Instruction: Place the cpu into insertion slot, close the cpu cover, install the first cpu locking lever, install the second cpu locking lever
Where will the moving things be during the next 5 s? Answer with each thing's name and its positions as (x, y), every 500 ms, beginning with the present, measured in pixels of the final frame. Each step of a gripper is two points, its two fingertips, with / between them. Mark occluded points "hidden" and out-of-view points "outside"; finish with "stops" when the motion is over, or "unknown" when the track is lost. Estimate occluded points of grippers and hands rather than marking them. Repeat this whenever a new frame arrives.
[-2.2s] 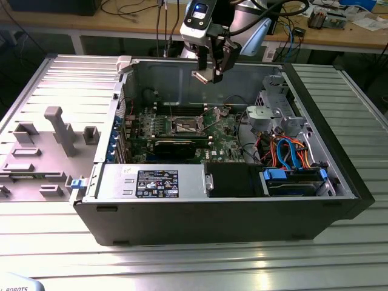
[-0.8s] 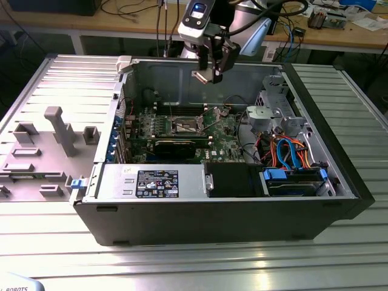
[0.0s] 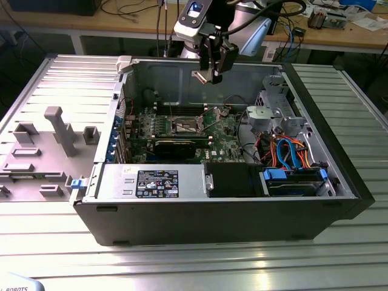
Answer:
silver cpu chip: (206, 76) (206, 76) (207, 77) (207, 77) (206, 78) (205, 79) (204, 80) (203, 81) (202, 82) stops
gripper: (215, 82)/(205, 71) (214, 82)/(205, 71) (214, 83)/(206, 72) (213, 84)/(207, 73) (213, 85)/(208, 74) (209, 86)/(205, 74) (208, 89)/(205, 77) (204, 91)/(202, 79) stops

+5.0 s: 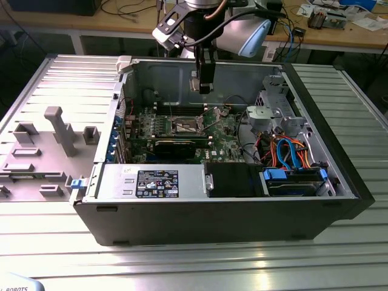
silver cpu chip: (201, 84) (201, 86) (201, 87) (201, 88) (200, 88) (200, 88) (200, 89) (200, 90) (200, 90) stops
gripper: (204, 93)/(202, 81) (204, 94)/(201, 82) (204, 95)/(201, 83) (203, 95)/(201, 83) (203, 96)/(201, 84) (203, 96)/(201, 85) (203, 97)/(201, 85) (203, 97)/(200, 85) (203, 97)/(200, 86) (202, 98)/(200, 87) (201, 103)/(199, 91)

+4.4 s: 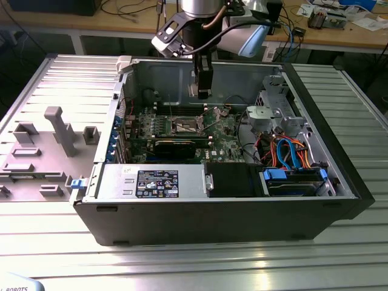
silver cpu chip: (199, 90) (198, 92) (197, 93) (196, 95) (195, 96) stops
gripper: (202, 98)/(200, 86) (201, 102)/(199, 90) (200, 104)/(198, 92) (198, 104)/(196, 92) stops

